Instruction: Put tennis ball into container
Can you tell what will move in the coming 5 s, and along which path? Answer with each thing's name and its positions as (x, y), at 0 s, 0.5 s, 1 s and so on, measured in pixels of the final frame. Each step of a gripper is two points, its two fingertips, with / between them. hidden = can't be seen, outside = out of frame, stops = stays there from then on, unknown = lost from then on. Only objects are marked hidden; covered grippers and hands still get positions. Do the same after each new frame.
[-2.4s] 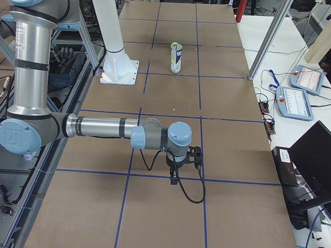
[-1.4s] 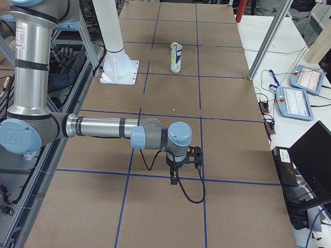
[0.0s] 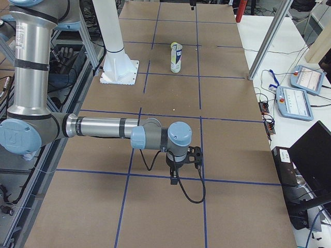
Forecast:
yellow tennis ball: (175, 47) (175, 47) (175, 47) (175, 47) (175, 46) (175, 44) (176, 42) (178, 38) (180, 34) (180, 35) (178, 40)
robot's left gripper: (194, 9)/(192, 13) (188, 21)/(188, 25) (182, 35)/(182, 39) (177, 43)/(177, 48) (176, 46)/(176, 51) (175, 47)/(175, 52) (175, 45)/(175, 48) (181, 32)/(181, 35) (181, 28)/(182, 32) (179, 37)/(181, 41) (177, 41)/(179, 45)

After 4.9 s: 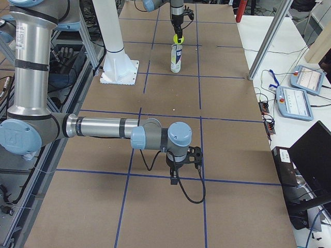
yellow tennis ball: (178, 39) (178, 43) (177, 46) (177, 50) stops
robot's left gripper: (177, 40)/(179, 45) (176, 40)/(179, 46) (177, 38)/(179, 44) (189, 27)/(188, 34) (202, 9)/(198, 14) outside/(200, 3) outside/(200, 1) outside/(193, 4) (190, 0)/(188, 4) outside/(185, 2) outside

